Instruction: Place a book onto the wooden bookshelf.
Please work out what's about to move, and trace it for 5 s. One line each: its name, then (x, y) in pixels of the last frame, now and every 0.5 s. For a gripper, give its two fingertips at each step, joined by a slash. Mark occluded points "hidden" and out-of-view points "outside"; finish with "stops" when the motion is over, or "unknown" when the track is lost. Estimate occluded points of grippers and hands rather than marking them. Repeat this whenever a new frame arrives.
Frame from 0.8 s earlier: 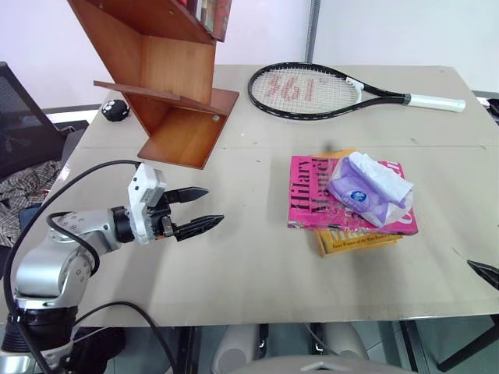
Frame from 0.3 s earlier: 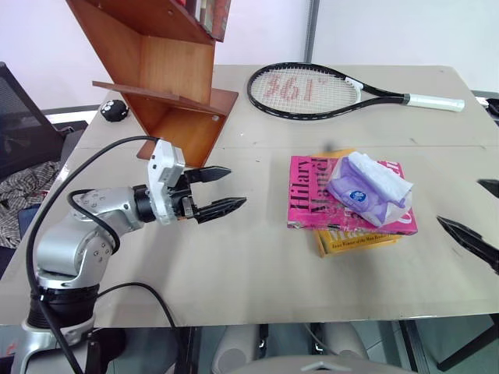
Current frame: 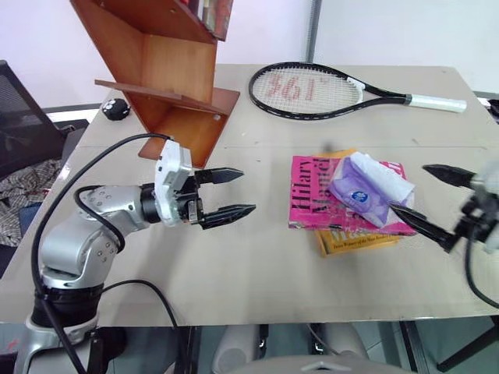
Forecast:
purple tissue pack: (370, 189) (370, 190) (438, 166) (456, 177) (457, 181) (457, 180) (459, 180) (462, 181) (459, 180) (461, 184) (465, 187)
pink book: (352, 195) (352, 195) (352, 195) (352, 195) (352, 195) (352, 195) (346, 194) (321, 190) (307, 189) (308, 187) (310, 174)
left gripper: (244, 173)/(257, 206) (251, 177)/(262, 214) (256, 175)/(267, 213) (262, 173)/(274, 211) (261, 179)/(272, 219) (259, 188)/(268, 228) (252, 195)/(260, 237) (235, 197)/(245, 238) (252, 214)/(262, 234) (292, 212)/(291, 224) (301, 182)/(297, 201)
right gripper: (388, 204)/(422, 167) (353, 194)/(362, 182) (414, 174)/(417, 158) (431, 172)/(440, 156) (427, 181)/(435, 169) (422, 191)/(427, 184) (411, 199)/(413, 195) (381, 195)/(383, 190) (382, 214)/(389, 194) (401, 251)/(417, 206) (394, 252)/(412, 205)

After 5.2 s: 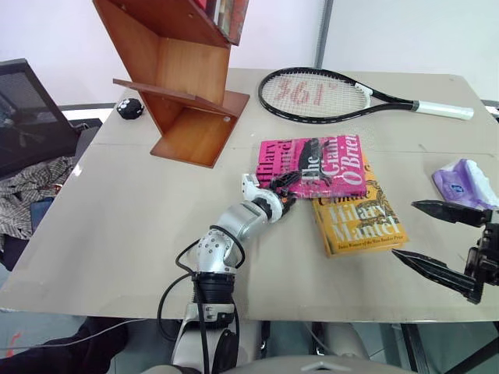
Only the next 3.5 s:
pink book: (310, 167) (306, 143) (294, 93) (259, 39) (201, 59) (180, 74) (179, 83) (171, 83)
left gripper: (301, 174)/(298, 192) (288, 157)/(287, 168) (262, 100)/(261, 112) (217, 37)/(218, 53) (178, 50)/(175, 70) (168, 60)/(161, 84) (175, 79)/(170, 111) (185, 113)/(189, 157)
right gripper: (391, 250)/(411, 204) (388, 241)/(412, 196) (378, 203)/(406, 159) (363, 168)/(395, 123) (350, 151)/(382, 100) (352, 151)/(387, 95) (366, 151)/(401, 91) (381, 139)/(413, 75)

